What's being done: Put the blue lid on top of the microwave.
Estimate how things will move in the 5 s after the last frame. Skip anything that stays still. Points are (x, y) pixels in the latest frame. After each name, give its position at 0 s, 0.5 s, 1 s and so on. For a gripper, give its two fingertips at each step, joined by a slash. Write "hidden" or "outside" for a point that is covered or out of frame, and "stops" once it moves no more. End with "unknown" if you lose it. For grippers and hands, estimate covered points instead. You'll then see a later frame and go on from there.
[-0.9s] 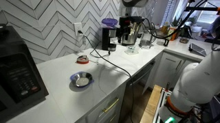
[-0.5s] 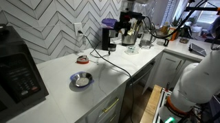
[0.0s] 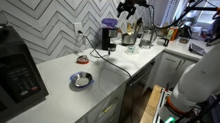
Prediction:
blue-purple plastic lid: (110, 22) (110, 22) (110, 22) (110, 22) (110, 22) (110, 22) (110, 21) (110, 21) (109, 18) (109, 13) (112, 19)
gripper: (127, 19)/(118, 18) (124, 15)/(116, 14) (123, 18)/(114, 18) (122, 19)/(114, 17) (120, 20)/(114, 19) (119, 22)/(115, 21) (119, 22)/(115, 22) (117, 23)/(116, 23) (119, 18)/(118, 18) (118, 13)/(117, 13) (122, 19)/(122, 19)

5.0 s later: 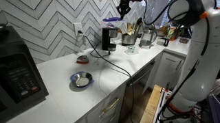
blue-purple plastic lid: (112, 19) (109, 28) (89, 28) (68, 28) (26, 19) (8, 16) (4, 15) (6, 19) (5, 23) (4, 28) (6, 31)
gripper: (122, 19)/(122, 19) (120, 26)/(119, 26) (117, 33)/(117, 33) (85, 29)/(84, 29) (48, 20)/(47, 20) (30, 19)/(28, 19) (24, 16)/(22, 15) (28, 20)/(26, 19) (24, 28)/(22, 28) (23, 30)/(18, 29) (25, 24)/(3, 16)

